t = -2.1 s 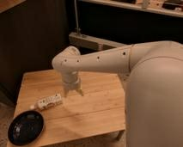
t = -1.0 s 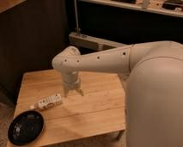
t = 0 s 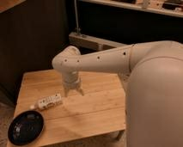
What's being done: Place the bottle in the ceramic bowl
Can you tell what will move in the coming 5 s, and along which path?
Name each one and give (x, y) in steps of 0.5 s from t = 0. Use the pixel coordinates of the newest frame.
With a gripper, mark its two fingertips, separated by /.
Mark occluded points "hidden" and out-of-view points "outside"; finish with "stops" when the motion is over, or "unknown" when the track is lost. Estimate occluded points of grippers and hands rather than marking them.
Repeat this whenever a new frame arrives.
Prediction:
robot's right gripper: (64, 95)/(82, 93) (67, 86)/(84, 80) (70, 80)/(79, 69) (70, 82)/(71, 70) (70, 83)/(68, 70) (75, 97)/(72, 82) (77, 102)/(75, 88) (72, 100)/(68, 86) (65, 99)/(60, 87) (63, 102)/(57, 90) (59, 104)/(53, 92)

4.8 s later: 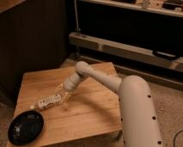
plastic bottle with white label: (48, 102) (48, 103) (48, 103) (48, 104) (50, 103) (53, 102) (54, 99) (40, 101) (31, 107) (30, 114) (32, 116)
robot's right gripper: (60, 103)/(54, 91) (59, 106)/(53, 94) (59, 107)/(53, 95) (58, 105)/(55, 97) (58, 101)/(58, 100) (63, 99)/(63, 98) (65, 96)/(65, 95) (58, 96)/(57, 94) (40, 98)/(39, 98) (40, 103)/(39, 102) (40, 106)/(38, 105)

